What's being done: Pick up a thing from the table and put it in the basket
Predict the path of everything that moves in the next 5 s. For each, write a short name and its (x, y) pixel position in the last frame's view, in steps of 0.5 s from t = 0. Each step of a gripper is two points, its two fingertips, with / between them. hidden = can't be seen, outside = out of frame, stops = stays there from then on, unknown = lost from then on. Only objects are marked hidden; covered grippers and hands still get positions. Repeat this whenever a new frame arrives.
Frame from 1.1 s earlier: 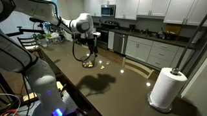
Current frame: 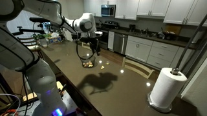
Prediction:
gripper: (99, 56)/(94, 53) (104, 54)/(98, 52) (108, 56)/(101, 54) (107, 61)/(100, 60) (103, 66)/(97, 65) (105, 64)/(99, 63) (107, 63)/(101, 62) (107, 65)/(100, 63) (106, 66)/(100, 64) (106, 68)/(100, 66) (105, 69)/(100, 68)

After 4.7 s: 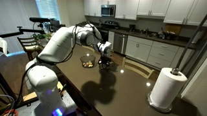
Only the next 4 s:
small pale yellow piece: (103, 67) (103, 67) (103, 66) (100, 61) (98, 57) (94, 55) (90, 56) (89, 60) (89, 63)
gripper: (106, 69)/(99, 67) (104, 69)/(100, 68) (101, 67)/(100, 67) (99, 62)/(99, 62) (99, 58)/(99, 58) (95, 55)/(95, 55) (90, 56)/(90, 56) (90, 56)/(89, 56) (91, 56)/(86, 56)

